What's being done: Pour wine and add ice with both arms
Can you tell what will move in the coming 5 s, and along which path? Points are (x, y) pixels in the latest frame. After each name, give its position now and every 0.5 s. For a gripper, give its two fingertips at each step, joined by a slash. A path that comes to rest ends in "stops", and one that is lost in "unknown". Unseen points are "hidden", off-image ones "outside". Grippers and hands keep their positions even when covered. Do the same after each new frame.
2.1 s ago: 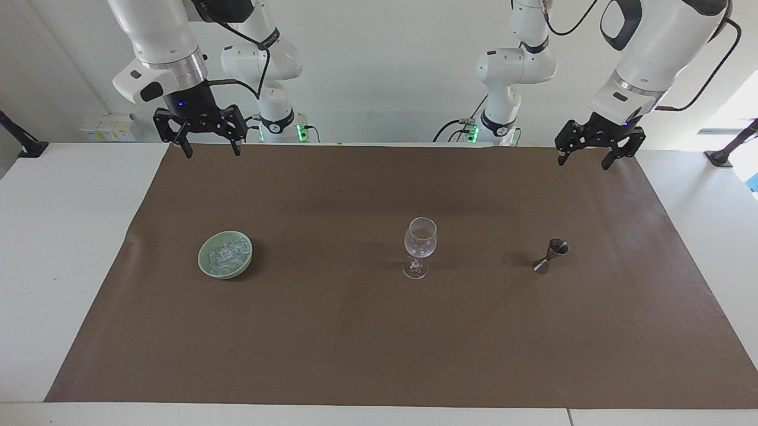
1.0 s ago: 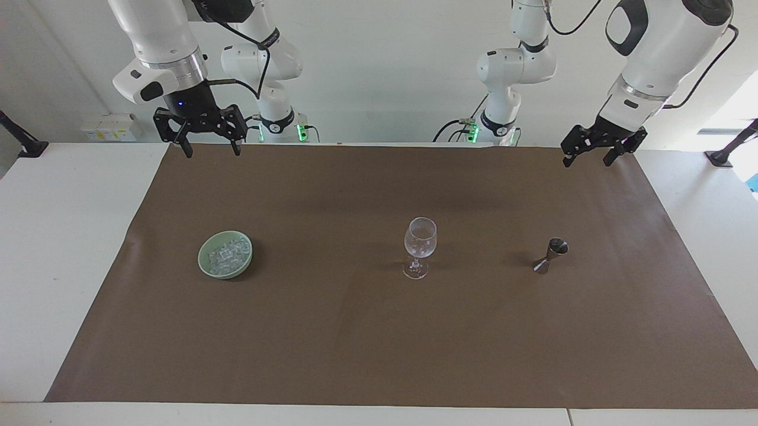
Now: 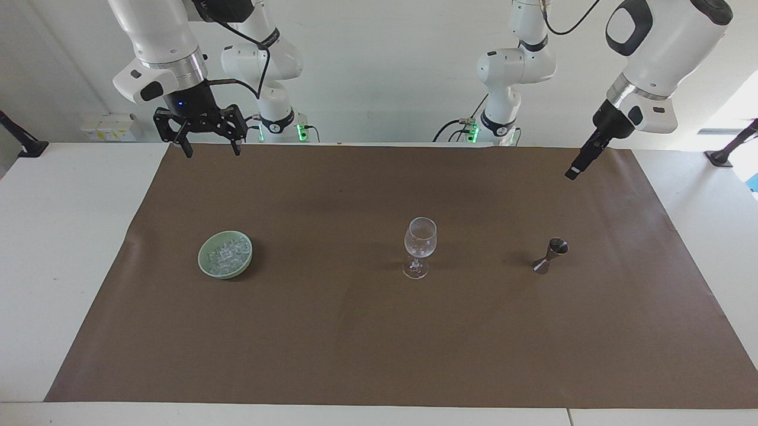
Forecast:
robot's left gripper: (584, 183)/(582, 161) (608, 196)/(583, 173) (616, 207)/(583, 185) (605, 226)/(572, 204) (594, 231)/(563, 210) (581, 235)/(551, 214) (574, 245)/(544, 227) (568, 252)/(537, 236) (563, 258)/(532, 241) (565, 263)/(536, 248) (559, 264)/(540, 254)

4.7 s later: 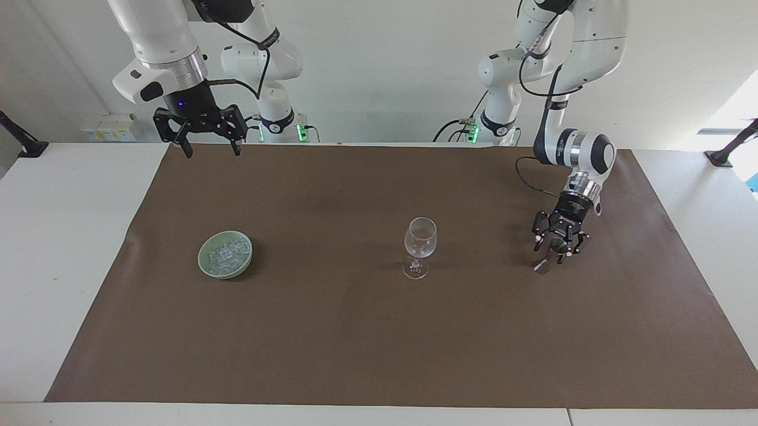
metal jigger: (550, 256) (550, 255) (551, 255) (557, 257) (554, 254) (539, 249) (513, 242) (486, 237) (459, 236) (446, 237) (445, 237)
robot's left gripper: (562, 264)/(538, 252) (554, 262)/(545, 258) (553, 262)/(546, 259) (559, 264)/(552, 261) (558, 266)/(550, 261) (545, 260)/(536, 256) (519, 254)/(511, 249) (484, 247)/(477, 242) (460, 248)/(453, 243) (449, 247)/(442, 242) (450, 247)/(443, 243)

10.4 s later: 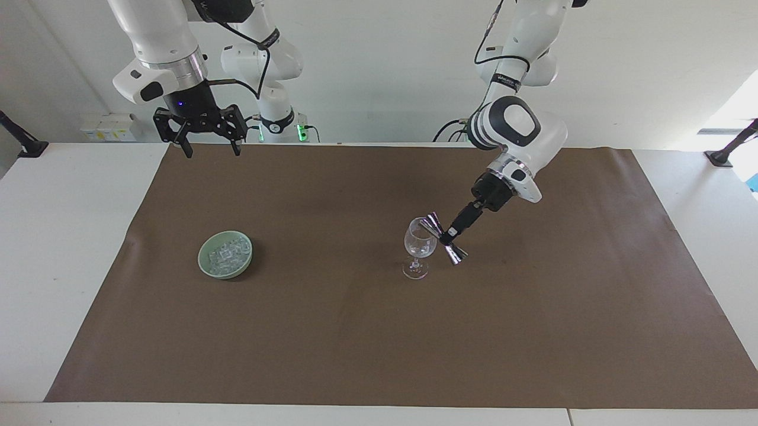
metal jigger: (443, 238) (443, 238) (444, 239) (445, 241) (446, 242) (447, 244) (443, 243) (442, 243) (445, 244) (450, 246) (458, 247)
robot's left gripper: (445, 244)/(444, 245) (445, 244)/(445, 245) (445, 245)/(446, 246) (445, 246)/(446, 248) (446, 248)/(448, 250) (447, 249)/(448, 251) (443, 249)/(445, 251) (445, 250)/(447, 252) (445, 250)/(447, 252) (449, 251)/(450, 252) (463, 255)/(460, 253)

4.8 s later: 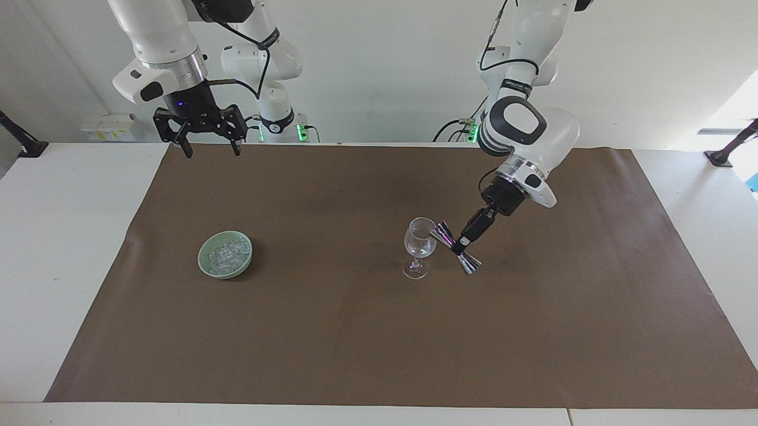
metal jigger: (456, 247) (462, 246) (477, 248) (528, 259) (560, 262) (564, 261) (560, 257) (559, 258) stops
robot's left gripper: (457, 254)/(456, 253) (465, 254)/(461, 251) (495, 262)/(487, 257) (531, 269)/(522, 264) (558, 270)/(550, 265) (562, 269)/(555, 264) (560, 264)/(553, 259) stops

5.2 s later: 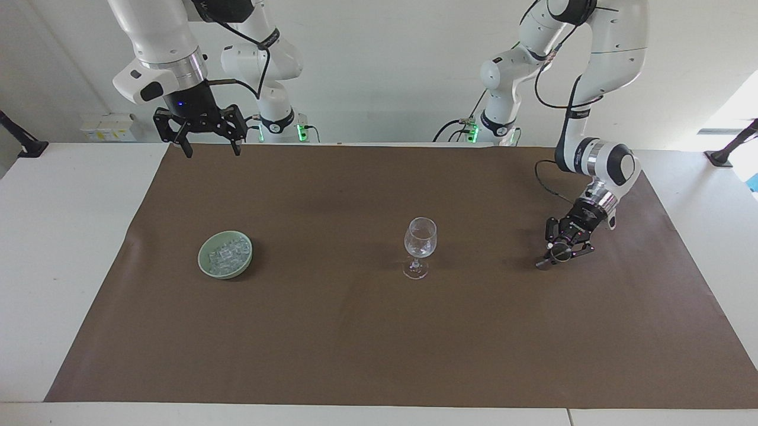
robot's left gripper: (555, 264)/(548, 259) (559, 266)/(546, 257) (565, 268)/(543, 252) (573, 269)/(543, 247) (575, 266)/(547, 243) (585, 257)/(561, 234) (606, 247)/(591, 226) (617, 233)/(614, 217) (624, 217)/(634, 205) (612, 204)/(636, 195) (596, 189)/(631, 184)

